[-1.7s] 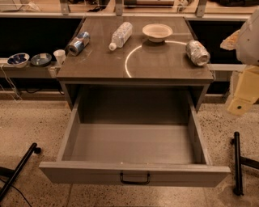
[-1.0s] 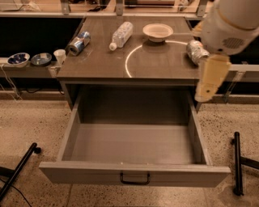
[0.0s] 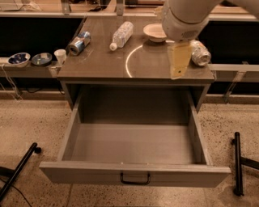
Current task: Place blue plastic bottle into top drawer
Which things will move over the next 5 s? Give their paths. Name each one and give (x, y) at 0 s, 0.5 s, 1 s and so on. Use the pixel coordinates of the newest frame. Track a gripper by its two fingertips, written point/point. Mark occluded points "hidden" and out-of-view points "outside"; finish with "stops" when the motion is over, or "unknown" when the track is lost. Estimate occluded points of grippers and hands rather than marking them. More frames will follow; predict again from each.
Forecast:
robot gripper: (154, 11)/(174, 78) (146, 7)/(170, 69) (138, 4)/(166, 59) (135, 2)/(166, 50) (124, 6)/(157, 45) (112, 12)/(147, 44) (105, 18)/(139, 42) (100, 25)/(133, 41) (104, 33)/(131, 42) (111, 39)/(129, 42) (111, 33)/(126, 41)

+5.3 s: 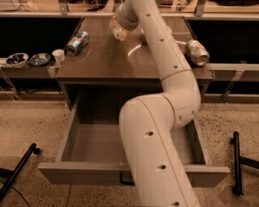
clear plastic bottle with blue label: (119, 27) (134, 23) (149, 19) (149, 19) (155, 14) (162, 11) (164, 20) (160, 34) (154, 55) (146, 79) (139, 103)
robot gripper: (110, 25)/(123, 40) (125, 21)/(137, 36) (139, 16)/(151, 33) (139, 16)/(151, 34) (144, 12)/(158, 28) (152, 13)/(169, 27) (158, 27)/(181, 41) (156, 43)/(179, 51) (152, 65)/(172, 68) (149, 92)/(163, 88) (145, 118)/(153, 108)

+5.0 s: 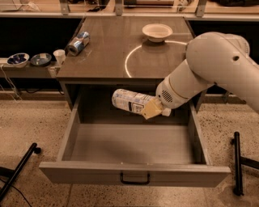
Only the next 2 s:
clear plastic bottle with blue label: (139, 103) (139, 115) (137, 123) (135, 127) (133, 130)
robot gripper: (145, 118)/(153, 108) (143, 128)/(150, 119) (141, 137)/(147, 127) (140, 141)/(146, 130) (139, 143)/(146, 128)

